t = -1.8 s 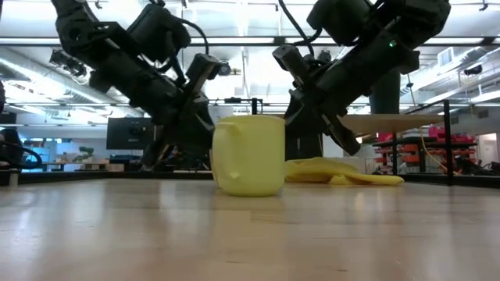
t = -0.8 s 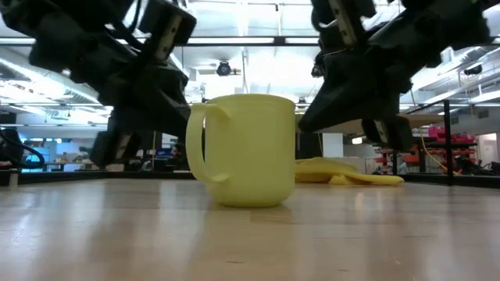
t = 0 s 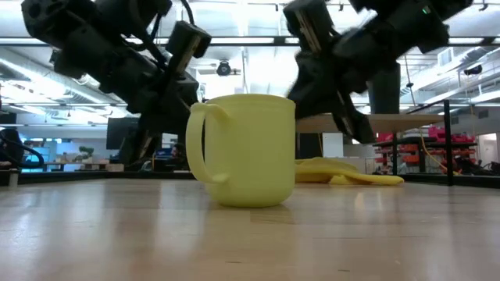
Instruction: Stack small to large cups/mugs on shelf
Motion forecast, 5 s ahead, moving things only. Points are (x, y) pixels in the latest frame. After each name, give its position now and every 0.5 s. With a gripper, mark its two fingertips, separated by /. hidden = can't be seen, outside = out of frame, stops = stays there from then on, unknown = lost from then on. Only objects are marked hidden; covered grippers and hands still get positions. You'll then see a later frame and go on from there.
large pale yellow mug: (245, 151) (217, 147) (195, 144) stops
white and orange mug: hidden hidden hidden hidden hidden hidden (245, 156) (245, 156) (255, 156) (266, 155) (274, 155)
robot's left gripper: (219, 140)/(219, 140) (211, 139)/(211, 139) (227, 137)/(227, 136) (192, 132)/(193, 131) (194, 145)/(195, 144) (208, 147)/(209, 147) (234, 138)/(235, 136) (228, 142)/(229, 141) (233, 145)/(234, 145) (249, 143)/(249, 143) (254, 139)/(254, 139)
robot's right gripper: (272, 122)/(272, 122) (250, 126)/(250, 126) (270, 103)/(272, 105) (282, 81)/(284, 83) (288, 81)/(289, 82) (299, 89)/(301, 91) (309, 103)/(313, 106) (306, 105)/(311, 109) (299, 103)/(304, 107) (296, 102)/(306, 109) (307, 110)/(318, 117)

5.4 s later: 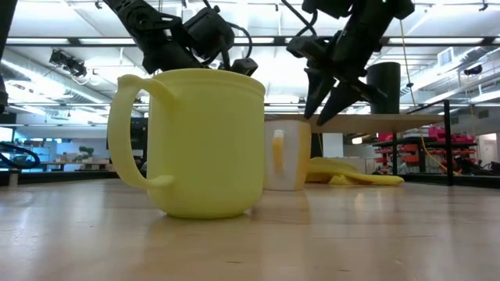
white and orange mug: (279, 155) (279, 155) (279, 155) (280, 155) (283, 154) (284, 154) (282, 152) (281, 149) (281, 145) (297, 102) (310, 70)
robot's left gripper: (250, 142)/(252, 141) (246, 146)/(247, 146) (242, 149)/(243, 148) stops
robot's right gripper: (307, 119)/(318, 125) (302, 118)/(314, 124) (305, 123)/(316, 129) (300, 129)/(311, 135) (293, 141)/(304, 146) (294, 141)/(303, 146) (284, 131)/(292, 136) (291, 136)/(297, 138) (296, 136)/(297, 137) (304, 92)/(305, 92) (315, 59)/(316, 59)

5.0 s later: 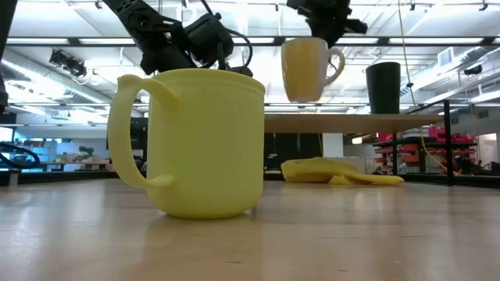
white and orange mug: (309, 69) (322, 75) (329, 76) (324, 73) (339, 77) (348, 85) (342, 90) (339, 92) (336, 96) stops
robot's right gripper: (316, 61)/(317, 61) (331, 63)/(332, 64) (342, 67)/(343, 67) (340, 63)/(341, 63) (346, 67)/(347, 67) (369, 74)/(370, 74) (359, 79)/(360, 79) (354, 81)/(355, 81) (351, 85)/(352, 85) (350, 85)/(353, 85) (345, 84)/(354, 85)

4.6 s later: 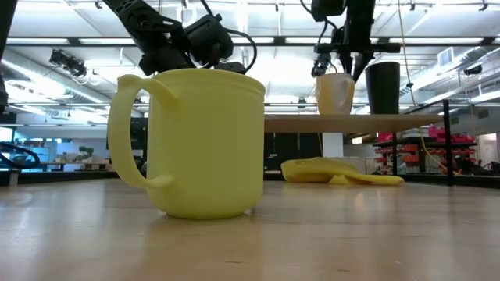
large pale yellow mug: (195, 144) (195, 144) (195, 144) (195, 144) (195, 144) (195, 144) (195, 144) (195, 144) (195, 144) (195, 144) (219, 143)
robot's left gripper: (239, 150)/(240, 149) (239, 150)/(240, 149) (239, 150)/(240, 149) (237, 149)/(238, 149) (237, 150)/(238, 148) (182, 175)/(183, 175) (62, 186)/(63, 185) (8, 194)/(8, 194) (22, 135)/(22, 135) (107, 143)/(108, 143) (171, 155)/(173, 152)
robot's right gripper: (348, 85)/(353, 85) (342, 81)/(352, 81) (345, 66)/(354, 66) outside/(346, 3) outside (423, 79)/(430, 85) (431, 125)/(438, 132) (419, 103)/(427, 112) (399, 79)/(407, 89) (433, 67)/(436, 79) (419, 72)/(421, 82)

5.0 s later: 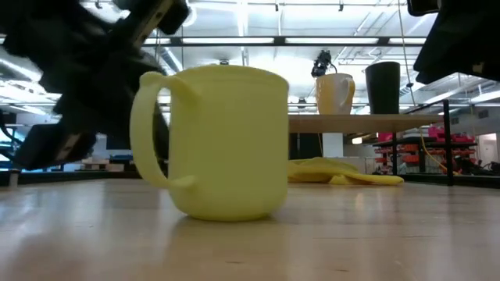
large pale yellow mug: (219, 143) (345, 135) (359, 134) (362, 133) (362, 133) (353, 137) (341, 142) (332, 145) stops
robot's left gripper: (171, 155)/(173, 152) (256, 133)/(258, 129) (226, 121)/(230, 115) (228, 104)/(231, 99) (261, 109)/(265, 103) (285, 105)/(288, 101) (289, 115)/(291, 112) (281, 131)/(283, 128) (279, 122)/(283, 118) outside (252, 16)/(253, 15)
robot's right gripper: (419, 72)/(421, 82) (437, 78)/(439, 89) outside outside (490, 112)/(491, 130) (430, 119)/(432, 134) (373, 133)/(378, 144) (382, 138)/(388, 149) (390, 113)/(396, 125) (406, 91)/(410, 105) (439, 61)/(440, 75)

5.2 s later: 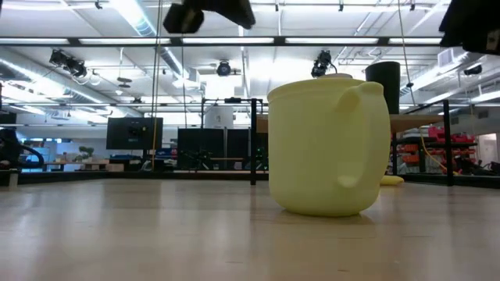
large pale yellow mug: (328, 147) (328, 147) (328, 147) (331, 145) (338, 143) (343, 145) (350, 144) (353, 140) (356, 132) (347, 100) (334, 65)
robot's left gripper: (249, 29)/(252, 25) (275, 81)/(279, 76) (279, 93)/(288, 85) (277, 98)/(286, 89) (277, 110)/(286, 102) (279, 111)/(288, 103) (286, 107)/(293, 99) (287, 117)/(294, 110) (292, 115)/(294, 113) (296, 100)/(297, 100) (282, 69)/(282, 68)
robot's right gripper: (445, 33)/(446, 47) (452, 40)/(453, 53) (457, 48)/(458, 60) (457, 48)/(458, 62) (457, 53)/(458, 66) (451, 100)/(454, 112) (402, 107)/(406, 120) (398, 98)/(401, 113) (391, 99)/(394, 114) (391, 99)/(394, 114) (408, 78)/(409, 95)

